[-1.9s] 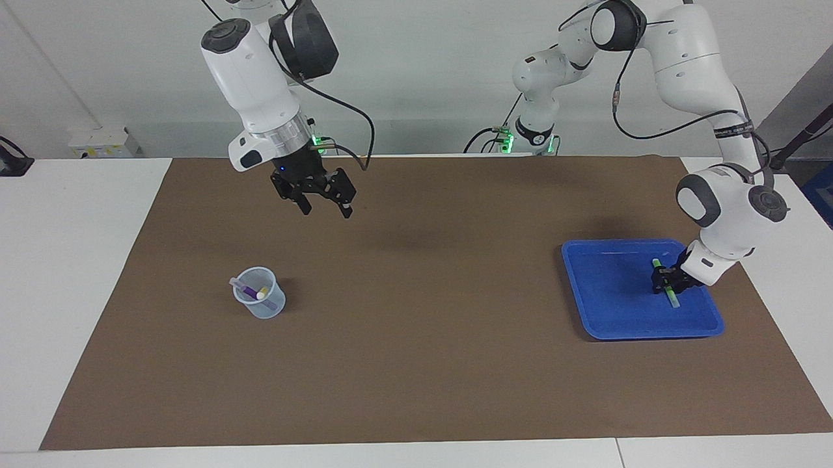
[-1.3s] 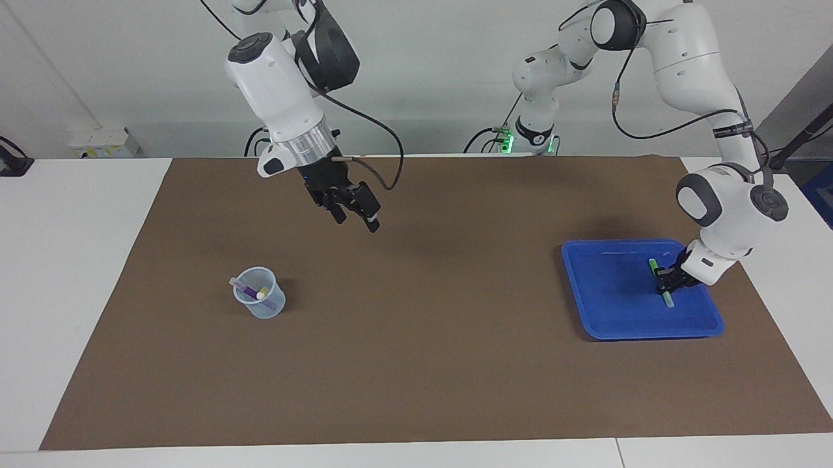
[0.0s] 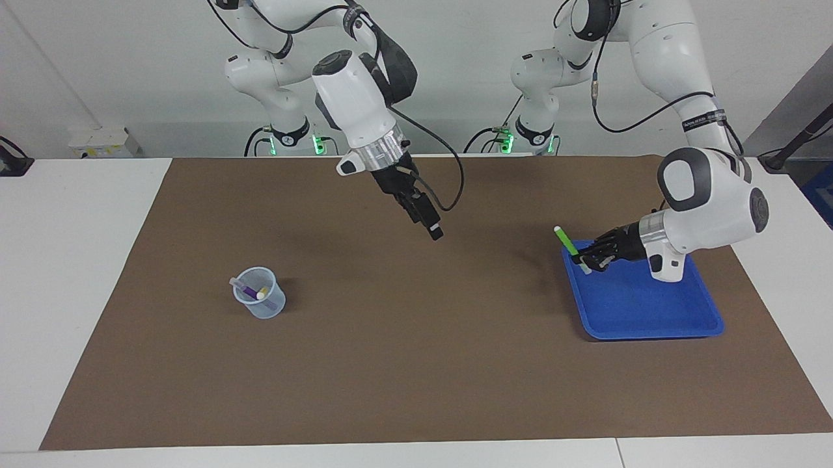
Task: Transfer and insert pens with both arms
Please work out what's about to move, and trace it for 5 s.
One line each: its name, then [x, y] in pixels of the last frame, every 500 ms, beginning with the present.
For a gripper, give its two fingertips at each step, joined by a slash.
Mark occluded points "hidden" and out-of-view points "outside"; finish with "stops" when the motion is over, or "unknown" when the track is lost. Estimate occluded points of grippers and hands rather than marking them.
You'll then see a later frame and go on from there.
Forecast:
green pen: [573, 250] [516, 237] [495, 235] [477, 235] [468, 235] [465, 235] [452, 235] [391, 235] [304, 239] [239, 255] [240, 270]
robot's left gripper: [574, 261]/[577, 257] [520, 248]/[522, 243] [499, 245]/[500, 239] [477, 244]/[478, 238] [470, 245]/[471, 238] [469, 245]/[470, 238] [470, 250]/[472, 232] [485, 259]/[492, 226] [499, 261]/[508, 230] [528, 265]/[543, 238] [541, 259]/[572, 246]
robot's right gripper: [419, 221]/[438, 237] [437, 219]/[458, 233] [439, 222]/[461, 233] [443, 222]/[465, 232] [447, 226]/[463, 232] [454, 230]/[459, 232] [446, 231]/[452, 233] [385, 230]/[392, 231] [283, 239]/[290, 239] [229, 249]/[238, 248] [228, 266]/[237, 264]

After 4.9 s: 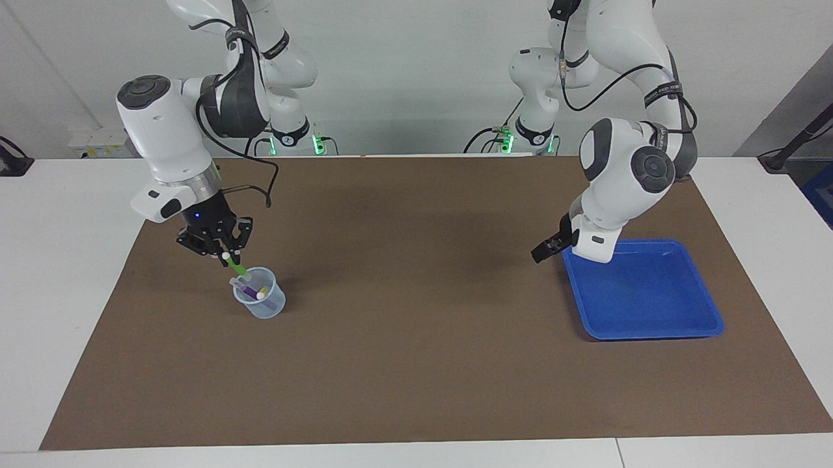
green pen: [239, 269] [246, 279] [258, 284] stops
robot's left gripper: [538, 260]/[567, 244] [566, 257]/[602, 250] [583, 237]/[623, 231] [624, 188]/[666, 182] [646, 175]/[688, 170] [626, 171]/[669, 168] stops
robot's right gripper: [228, 264]/[237, 262] [235, 273]/[243, 272] [237, 277]/[257, 274] [223, 276]/[267, 268] [220, 272]/[264, 266] [206, 248]/[251, 245] [191, 221]/[237, 219] [181, 200]/[229, 200] [182, 196]/[229, 195] [178, 192]/[226, 192] [173, 180]/[221, 179]

